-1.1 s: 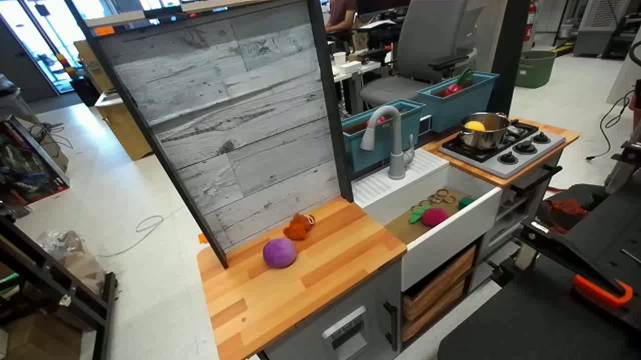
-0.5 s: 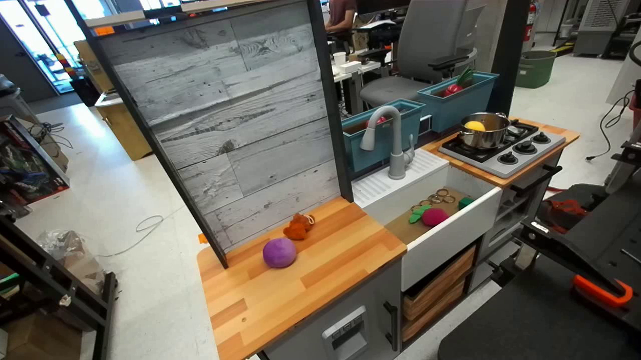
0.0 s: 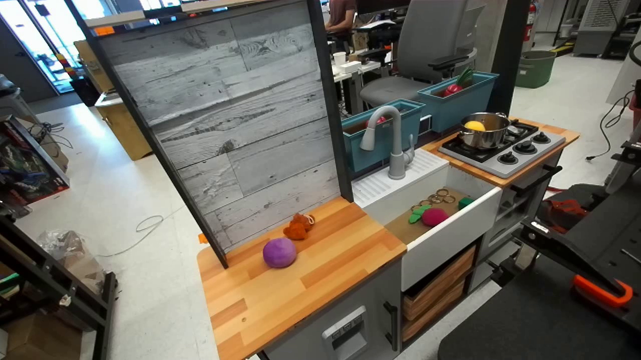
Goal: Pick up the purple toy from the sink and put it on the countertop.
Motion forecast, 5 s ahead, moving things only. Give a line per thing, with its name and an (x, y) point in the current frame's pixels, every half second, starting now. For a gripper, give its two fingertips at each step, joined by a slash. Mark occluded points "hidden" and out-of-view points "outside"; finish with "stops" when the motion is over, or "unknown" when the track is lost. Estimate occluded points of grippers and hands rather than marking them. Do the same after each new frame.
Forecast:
purple plush radish with green leaves: (430, 216) (430, 216) (430, 216) (430, 216) (430, 216) (430, 216) (430, 216) (430, 216) (431, 212) (420, 206) (410, 205)
gripper: outside outside (569, 12)/(545, 32) (500, 89)/(469, 102) (474, 143)/(441, 150) (457, 173)/(426, 179) (448, 194)/(419, 200) (447, 214)/(419, 221) (442, 217)/(429, 221) (421, 208)/(415, 210) (421, 211)/(415, 212)

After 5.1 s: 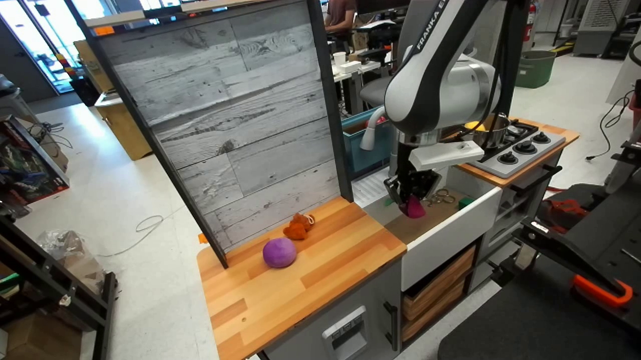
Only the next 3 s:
purple plush radish with green leaves: (408, 206) (391, 219) (396, 221) (393, 224) (379, 223) (368, 223) (365, 223)
gripper: (413, 212)/(408, 214) (396, 227)/(389, 228) (403, 228)/(397, 231) (402, 232)/(397, 236) (384, 226)/(380, 229) (375, 223)/(365, 234) (388, 212)/(369, 231)

